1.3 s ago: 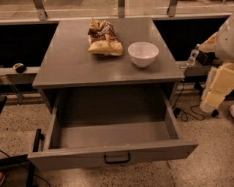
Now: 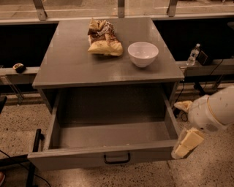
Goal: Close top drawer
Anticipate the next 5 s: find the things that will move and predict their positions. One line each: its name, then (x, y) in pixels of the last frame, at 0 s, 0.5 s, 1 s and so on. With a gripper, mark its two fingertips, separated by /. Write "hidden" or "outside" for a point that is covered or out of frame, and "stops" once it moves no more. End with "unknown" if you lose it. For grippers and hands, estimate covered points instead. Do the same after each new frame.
gray top drawer with black handle: (113, 127) (113, 127) (113, 127) (113, 127) (113, 127) (113, 127) (113, 127) (113, 127) (113, 123) (113, 118) (112, 114)
white robot gripper with yellow fingers: (174, 105)/(175, 156) (171, 111)/(172, 157) (164, 131)/(161, 157) (159, 141)/(157, 159) (153, 150)/(152, 160) (144, 164)/(143, 168) (138, 171)/(137, 175) (138, 167)/(137, 171) (135, 157)/(135, 161) (133, 150)/(133, 153) (132, 146)/(131, 149)

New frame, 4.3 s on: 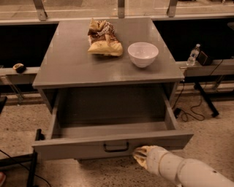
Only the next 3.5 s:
gray top drawer with black handle: (113, 120) (113, 116) (112, 111) (112, 110) (112, 107) (111, 103) (111, 99) (111, 96)
white robot gripper with yellow fingers: (134, 151)/(133, 154) (133, 147)/(132, 150) (131, 143)/(131, 146) (131, 137)/(130, 140) (131, 130)/(130, 133) (129, 126)/(129, 129) (128, 122)/(128, 125) (128, 120)/(127, 123)

